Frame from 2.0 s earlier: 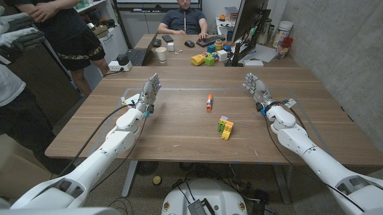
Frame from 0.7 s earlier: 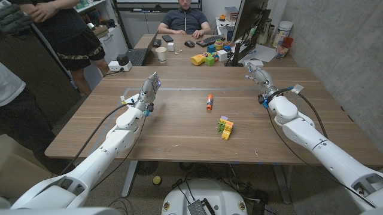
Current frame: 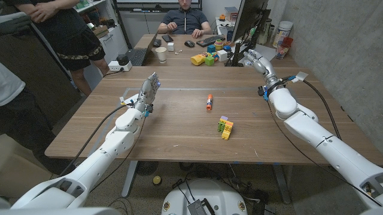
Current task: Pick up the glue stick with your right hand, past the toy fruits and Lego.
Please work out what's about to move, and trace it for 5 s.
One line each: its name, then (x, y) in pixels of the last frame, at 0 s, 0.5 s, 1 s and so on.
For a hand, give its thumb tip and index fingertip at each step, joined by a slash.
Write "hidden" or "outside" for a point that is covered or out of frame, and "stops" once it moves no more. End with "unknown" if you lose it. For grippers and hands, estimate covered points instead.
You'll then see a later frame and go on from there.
black smartphone: (168, 38) (172, 33) (184, 23) stops
left robot hand: (159, 85)/(155, 73) (158, 85)/(154, 73) (157, 84)/(153, 72) (156, 84)/(152, 72) (156, 84)/(151, 72) (155, 84)/(150, 72) (155, 84)/(150, 72) (154, 84)/(150, 72) (154, 84)/(149, 72) stops
right robot hand: (243, 62)/(244, 53) (238, 48)/(236, 42) (229, 48)/(237, 38) (219, 54)/(227, 40) (210, 60)/(218, 43) (209, 68)/(216, 50) (208, 75)/(214, 57) (207, 82)/(215, 66) (206, 89)/(215, 74) (205, 94)/(215, 81) (203, 97)/(214, 88)
seated person's left hand: (175, 27)/(174, 29) (173, 31)/(172, 33) (183, 23)/(184, 25) (182, 24)/(185, 26) stops
seated person's right hand: (193, 32)/(193, 34) (193, 32)/(192, 34) (187, 21)/(184, 26) (187, 23)/(183, 27) (187, 25)/(183, 27) stops

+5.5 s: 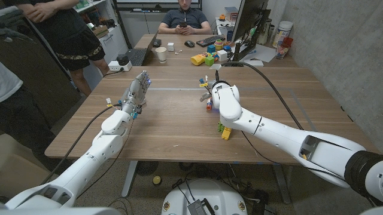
orange glue stick: (209, 102) (209, 102) hidden hidden hidden hidden hidden hidden (208, 71) (211, 62) (211, 54)
left robot hand: (150, 82)/(145, 71) (148, 80)/(143, 69) (146, 78)/(142, 66) (142, 75)/(138, 63) (141, 74)/(137, 62) (142, 72)/(138, 61) (142, 72)/(139, 60) stops
right robot hand: (200, 100)/(212, 94) (199, 103)/(212, 98) (202, 105)/(212, 99) (203, 105)/(212, 100) (205, 104)/(211, 100) (206, 103)/(211, 99) (206, 96)/(211, 91) (205, 84)/(211, 78) (207, 73)/(212, 66) (209, 63)/(212, 56) (211, 57)/(214, 49)

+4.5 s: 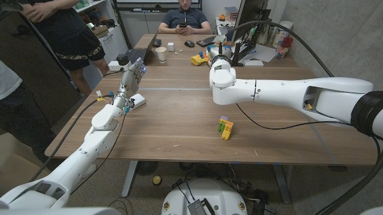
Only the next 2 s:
orange glue stick: (211, 62) (211, 54) (212, 45) (213, 38) (213, 36)
right robot hand: (209, 63)/(212, 56) (211, 57)/(214, 49) (212, 49)/(215, 41) (213, 42)/(215, 33) (213, 41)/(215, 32)
seated person's right hand: (186, 26)/(182, 29) (190, 25)/(189, 29) (201, 37)/(202, 40) stops

